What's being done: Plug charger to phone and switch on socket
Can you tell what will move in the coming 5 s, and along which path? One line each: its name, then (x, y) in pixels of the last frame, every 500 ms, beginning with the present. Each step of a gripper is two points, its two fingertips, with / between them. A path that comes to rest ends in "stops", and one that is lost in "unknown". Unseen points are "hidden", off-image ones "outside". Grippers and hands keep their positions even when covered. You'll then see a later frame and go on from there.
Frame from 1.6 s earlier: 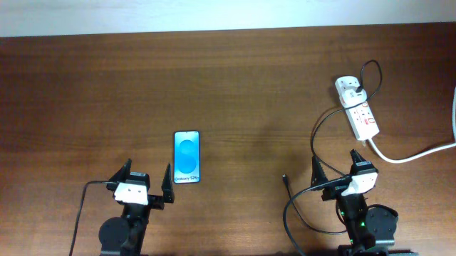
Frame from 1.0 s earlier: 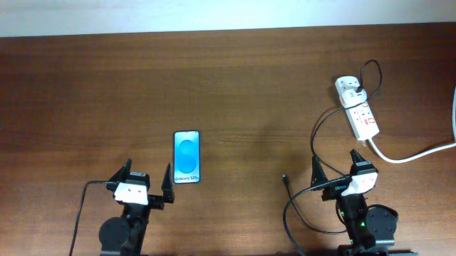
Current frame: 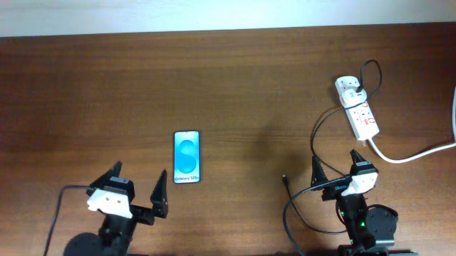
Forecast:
blue-screen smartphone: (187, 156) (187, 156) (187, 156) (187, 156) (185, 144) (182, 136) (181, 136) (188, 138) (192, 135) (194, 132) (196, 128)
robot's left gripper: (122, 163)/(164, 171) (159, 145)/(191, 148) (170, 153)/(202, 150) (176, 158)/(200, 156) (175, 151)/(200, 150) (153, 132)/(185, 127) (156, 143)/(178, 119) (179, 146)/(198, 121) (183, 133)/(201, 109) (188, 134)/(206, 109) (189, 134)/(206, 109)
robot's right gripper: (314, 157)/(351, 150) (314, 157)/(351, 150) (314, 157)/(351, 150) (314, 157)/(351, 150) (314, 157)/(351, 150) (314, 157)/(351, 150) (280, 195)/(285, 186) (284, 195)/(286, 186) (246, 148)/(260, 139) (206, 132)/(220, 124) (205, 134)/(209, 132)

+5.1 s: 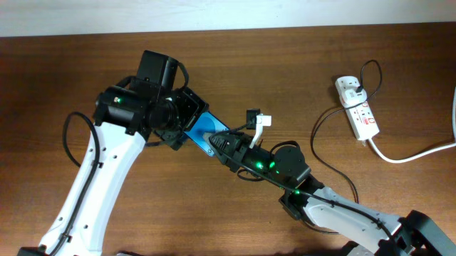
blue-screen smartphone: (196, 127) (195, 130) (194, 133) (192, 138) (192, 145) (194, 145) (193, 146) (196, 143) (196, 133) (185, 134) (202, 144)
robot's left gripper: (189, 134)/(206, 109) (188, 134)/(206, 109) (180, 127)/(208, 100) (115, 201)/(142, 177) (183, 164)/(190, 143) (186, 148)/(189, 134) (191, 141)/(192, 132) (195, 146)/(197, 128) (199, 133)/(200, 131) (190, 134)/(190, 133) (207, 144)/(208, 144)
robot's right gripper: (204, 135)/(208, 133) (207, 134)/(207, 133) (206, 131)/(206, 131) (209, 144)/(209, 144) (206, 150)/(206, 151) (206, 152)/(206, 152) (206, 152)/(206, 153) (208, 151)/(209, 151) (211, 140)/(211, 151) (223, 156)/(244, 162) (278, 183)/(299, 188)

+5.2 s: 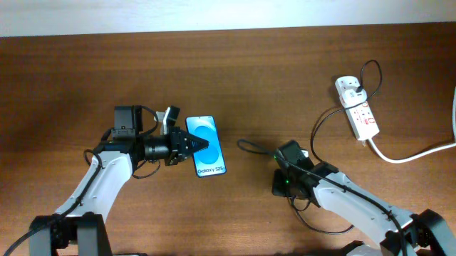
blue-screen smartphone: (206, 146) (205, 142) (205, 124) (213, 119) (213, 119) (214, 121) (217, 127) (217, 119) (216, 111) (221, 122) (226, 125)
black charger cable: (322, 159) (314, 161) (304, 152) (298, 148) (298, 148) (298, 148) (298, 149) (300, 148) (301, 146) (300, 149) (301, 151)
robot's left gripper: (207, 144)/(208, 144) (207, 140)/(207, 140) (208, 120)/(208, 119) (215, 118)/(215, 118) (215, 118)/(215, 118) (216, 120)/(217, 120) (219, 128)/(220, 128) (219, 120)/(219, 120) (218, 110)/(219, 110) (224, 123)/(224, 123) (230, 130)/(230, 130)
robot's right gripper: (278, 186)/(291, 188) (260, 198)/(261, 198) (231, 184)/(231, 184) (223, 173)/(223, 173) (224, 169)/(224, 169) (223, 168)/(223, 167) (222, 165)/(222, 165) (223, 157)/(226, 155) (226, 159)/(226, 159) (225, 168)/(225, 168) (227, 176)/(227, 176)

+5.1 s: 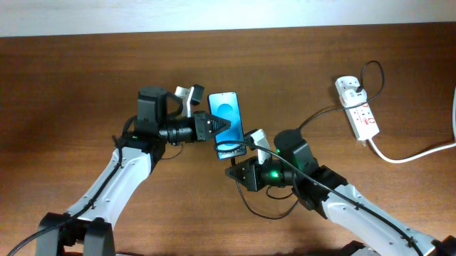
blue-screen smartphone: (227, 125) (228, 120) (223, 146) (223, 151) (224, 156) stops
robot's left gripper: (230, 127)/(231, 127) (230, 119)/(230, 119) (222, 144)/(223, 144) (214, 156)/(220, 154) (206, 163)/(216, 161) (122, 193)/(163, 190) (120, 210)/(161, 206) stops
robot's right gripper: (227, 171)/(228, 171) (223, 162)/(236, 155) (270, 209)/(295, 197) (282, 220)/(311, 213) (284, 224)/(315, 218) (285, 143)/(318, 134) (308, 140)/(347, 141) (372, 93)/(373, 93) (368, 104)/(368, 104) stops

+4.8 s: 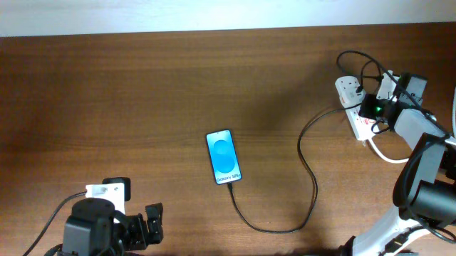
robot's right gripper: (365, 104)/(365, 104) (365, 103)/(365, 103) (372, 97)/(372, 97) (364, 104)/(365, 104) (365, 102)/(365, 102) (363, 102)/(363, 103) (356, 105)/(356, 105) (400, 48)/(401, 48) outside (375, 180)/(436, 179) (325, 154)/(363, 151)

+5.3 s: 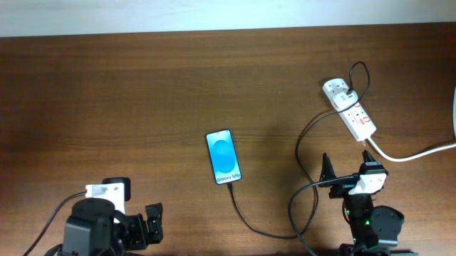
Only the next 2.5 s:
robot's left gripper: (120, 210)/(161, 206) (127, 169)/(165, 172) (137, 158)/(174, 166) stops

